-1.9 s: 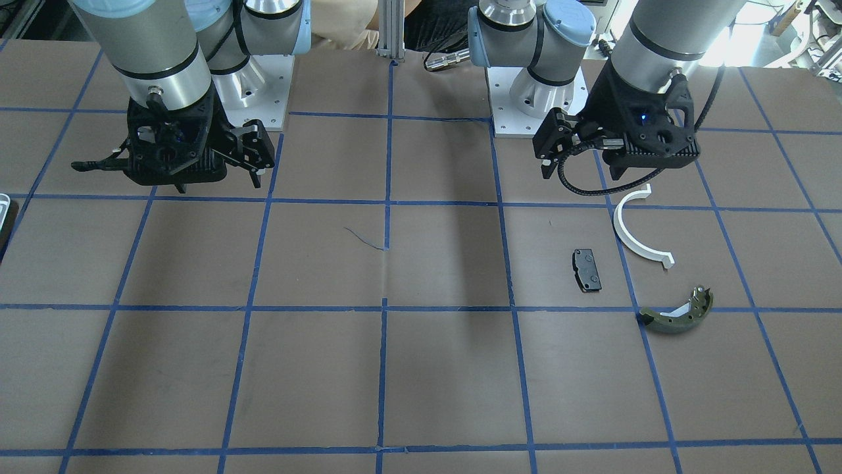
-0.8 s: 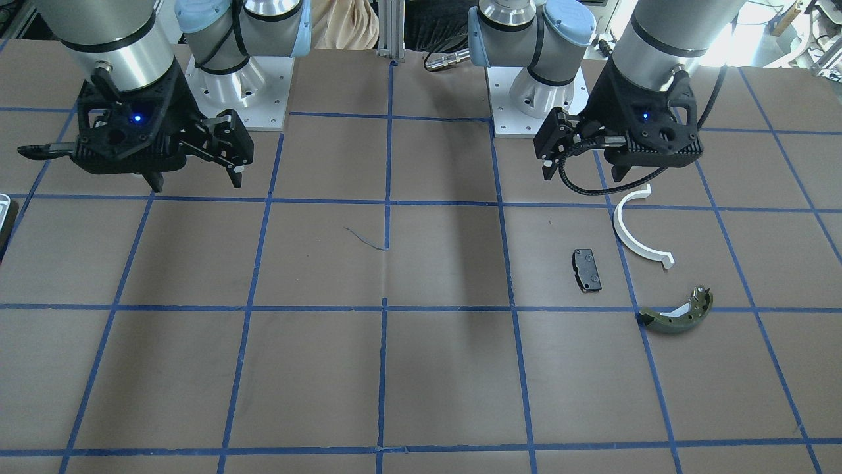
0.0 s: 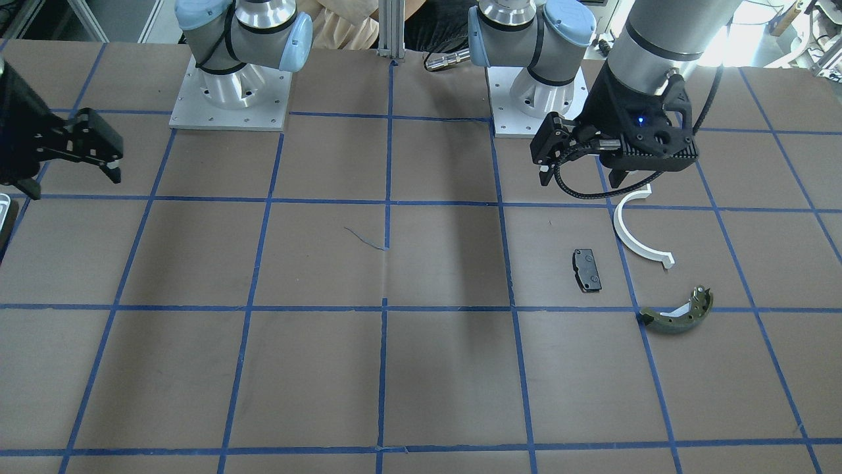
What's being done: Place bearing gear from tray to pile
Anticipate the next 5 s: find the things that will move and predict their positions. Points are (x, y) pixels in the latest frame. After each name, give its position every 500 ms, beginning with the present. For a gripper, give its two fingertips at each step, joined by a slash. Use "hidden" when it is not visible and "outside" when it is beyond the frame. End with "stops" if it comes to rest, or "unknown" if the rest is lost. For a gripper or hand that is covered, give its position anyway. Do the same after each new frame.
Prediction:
robot's right gripper: (109, 178)/(35, 193) outside outside outside outside outside outside outside outside outside outside

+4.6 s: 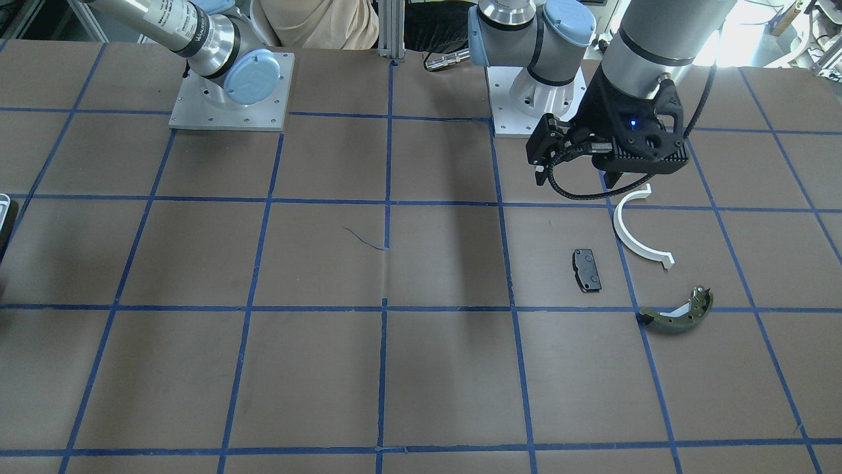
robot's left gripper: (603, 184)/(540, 181) (604, 182)/(541, 179) (604, 182)/(541, 179) (605, 183)/(541, 180) (604, 184)/(540, 181) (603, 184)/(539, 181) (602, 184)/(539, 181) (602, 186)/(539, 183) (579, 200)/(516, 197) (500, 228)/(443, 225) (475, 268)/(423, 263)
robot's right gripper: outside outside outside (146, 292)/(131, 292) (317, 274)/(304, 272) (391, 261)/(379, 259) (400, 264)/(380, 262) (328, 278)/(277, 279) (166, 270)/(104, 280) (35, 229)/outside outside

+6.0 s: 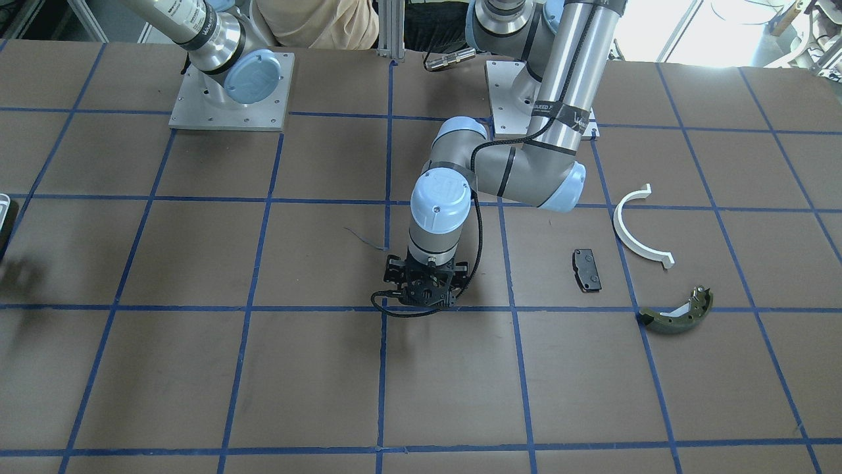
robot's left gripper: (446, 294)/(401, 290) (435, 291)/(402, 288) (425, 290)/(413, 289) (449, 293)/(438, 292) (546, 286)/(534, 285) (612, 263)/(601, 262) (607, 245)/(596, 243) (614, 245)/(594, 241) (637, 254)/(594, 248) (623, 264)/(577, 261) (561, 261)/(514, 263)
robot's right gripper: outside outside outside outside outside (6, 273)/outside (175, 281)/(159, 283) (335, 261)/(322, 260) (404, 249)/(392, 248) (416, 246)/(403, 246) (389, 265)/(344, 265)

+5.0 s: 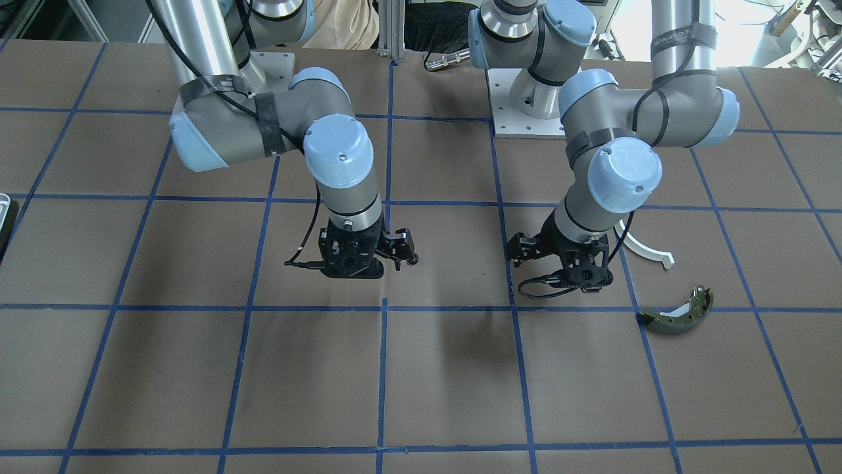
robot's left gripper: (562, 261)/(515, 263) (480, 261)/(433, 263) (438, 257)/(394, 257) (429, 257)/(394, 257) (416, 263)/(404, 263) (476, 284)/(464, 283) (594, 287)/(582, 285) (626, 277)/(614, 275) (622, 271)/(611, 269) (627, 274)/(603, 270) (637, 266)/(590, 258)
robot's right gripper: (390, 265)/(345, 265) (291, 239)/(233, 242) (263, 175)/(200, 181) (236, 159)/(169, 163) (222, 166)/(150, 167) (222, 167)/(153, 167) (216, 169)/(147, 167) (214, 170)/(143, 168) (214, 170)/(144, 169) stops

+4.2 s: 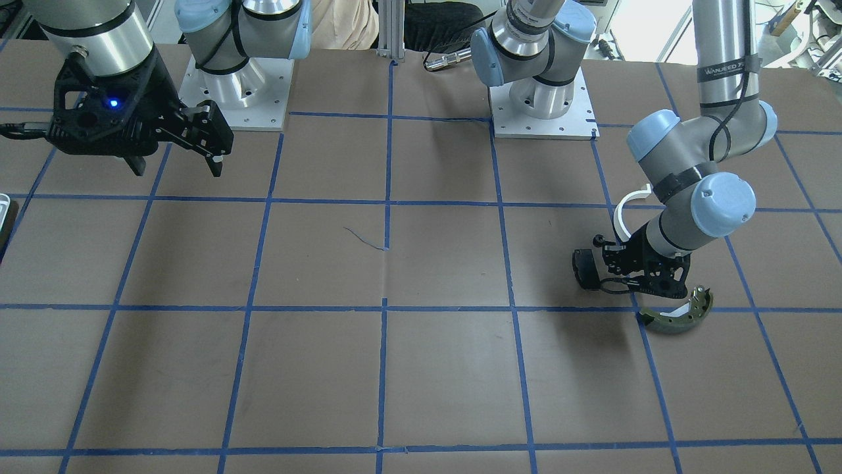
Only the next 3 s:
robot's left gripper: (622, 271)/(610, 269) (632, 275)/(599, 270) (636, 246)/(583, 239) (584, 184)/(521, 177) (574, 193)/(509, 186) (584, 185)/(519, 179) (590, 164)/(525, 158)

